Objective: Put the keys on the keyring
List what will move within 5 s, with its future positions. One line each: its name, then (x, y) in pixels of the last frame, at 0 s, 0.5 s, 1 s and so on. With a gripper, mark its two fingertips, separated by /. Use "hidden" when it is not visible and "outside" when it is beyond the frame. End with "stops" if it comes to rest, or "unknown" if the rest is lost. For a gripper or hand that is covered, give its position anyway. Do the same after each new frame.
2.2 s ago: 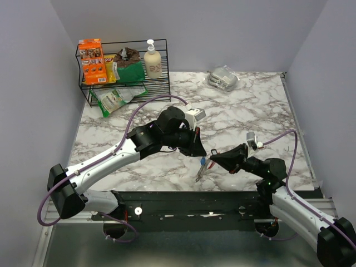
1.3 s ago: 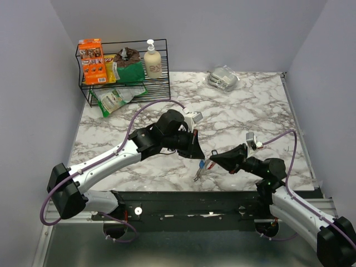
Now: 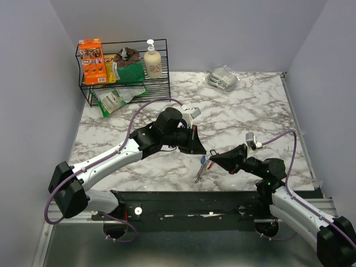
metal keyring with red handle: (205, 166) (204, 166) (204, 166) (204, 166) (205, 166) (205, 166) (205, 166) (207, 164) (210, 160) (205, 165) (206, 167)
robot's left gripper: (206, 152)/(206, 152) (204, 154)/(204, 154) (206, 155)/(206, 155) (207, 155)/(207, 155) (207, 154)/(207, 154) (208, 151)/(208, 151) (208, 150)/(208, 150) (206, 152)/(206, 152) (199, 146)/(203, 147) (197, 148)/(201, 154) (201, 154)/(202, 159)
robot's right gripper: (210, 156)/(210, 156) (210, 156)/(210, 156) (210, 156)/(210, 156) (210, 156)/(210, 156) (210, 156)/(210, 156) (211, 156)/(211, 156) (211, 156)/(211, 156) (212, 154)/(212, 154) (217, 148)/(217, 148) (209, 157)/(209, 157) (210, 157)/(210, 157)

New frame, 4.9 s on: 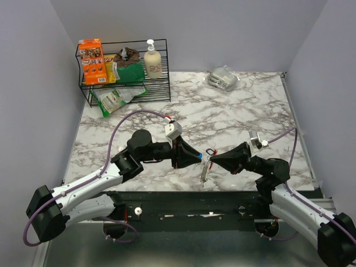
metal keyring with red handle: (207, 166) (201, 172) (186, 168) (176, 177) (174, 181) (174, 181) (174, 181) (174, 181) (174, 181) (174, 181) (175, 177)
robot's left gripper: (200, 154)/(202, 159) (201, 153)/(203, 160) (187, 149)/(190, 156) (177, 145)/(183, 151) (174, 144)/(181, 150) (173, 151)/(180, 155) (178, 156)/(181, 158) (177, 161)/(180, 162) (176, 163)/(179, 164) (177, 163)/(177, 164) (176, 160)/(176, 160)
robot's right gripper: (211, 157)/(211, 157) (207, 162)/(207, 162) (192, 155)/(192, 155) (177, 159)/(177, 159) (174, 144)/(178, 140) (188, 141)/(198, 136) (198, 143)/(210, 140) (198, 146)/(211, 142) stops

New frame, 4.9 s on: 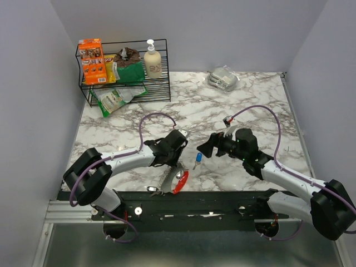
metal keyring with red handle: (174, 180) (178, 168) (180, 166) (187, 172) (192, 176) (193, 176) (194, 174) (191, 172) (194, 175) (197, 176) (185, 171)
robot's left gripper: (176, 162)/(176, 162) (179, 151)/(179, 151) (182, 156)/(182, 156) (188, 160)/(188, 160) (192, 165)/(192, 165) (193, 166)/(193, 166) (192, 165)/(192, 165) (185, 150)/(190, 167) (176, 144)/(184, 162) (188, 157)/(190, 166) (179, 151)/(184, 164)
robot's right gripper: (198, 147)/(210, 143) (200, 147)/(211, 138) (198, 156)/(203, 140) (199, 166)/(198, 149) (196, 168)/(193, 155) (192, 166)/(191, 160) (192, 163)/(192, 162) (194, 161)/(194, 161) (198, 162)/(198, 162) (201, 165)/(201, 165) (192, 162)/(192, 162)

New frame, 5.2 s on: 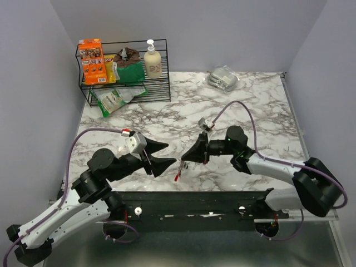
metal keyring with red handle: (181, 169) (172, 169) (168, 171) stops
robot's left gripper: (169, 145)/(177, 159) (165, 143)/(176, 154) (163, 146)/(177, 155) (170, 157)/(181, 164) (176, 172)/(184, 179) (160, 152)/(173, 155) (162, 154)/(174, 157) (160, 156)/(173, 159) (158, 160)/(170, 161) (158, 161)/(168, 161) (163, 167)/(172, 168)
robot's right gripper: (182, 158)/(182, 158) (175, 161)/(175, 161) (183, 168)/(188, 162) (190, 167)/(197, 160) (193, 172)/(201, 166) (190, 176)/(196, 172) (183, 178)/(187, 176) (183, 177)/(183, 177) (174, 181)/(176, 179) (173, 171)/(179, 165) (181, 173)/(187, 170)

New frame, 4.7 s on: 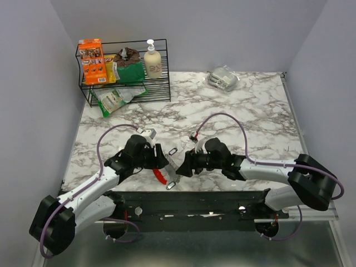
metal keyring with red handle: (167, 172) (167, 172) (167, 172) (167, 172) (167, 171) (167, 171) (166, 171) (166, 172) (167, 173) (171, 168) (184, 166)
robot's left gripper: (159, 161)/(168, 162) (164, 163)/(174, 166) (169, 156)/(176, 159) (181, 165)/(187, 169) (183, 169)/(187, 173) (183, 173)/(185, 178) (183, 173)/(185, 177) (182, 174)/(183, 176) (182, 175)/(182, 175) (188, 163)/(188, 163) (190, 156)/(190, 156)
robot's right gripper: (176, 172)/(183, 167) (181, 174)/(188, 171) (183, 175)/(189, 173) (194, 176)/(200, 176) (203, 171)/(208, 170) (205, 172)/(211, 171) (206, 173)/(211, 171) (206, 173)/(211, 171) (206, 173)/(211, 171) (205, 168)/(211, 164) (197, 163)/(201, 157)

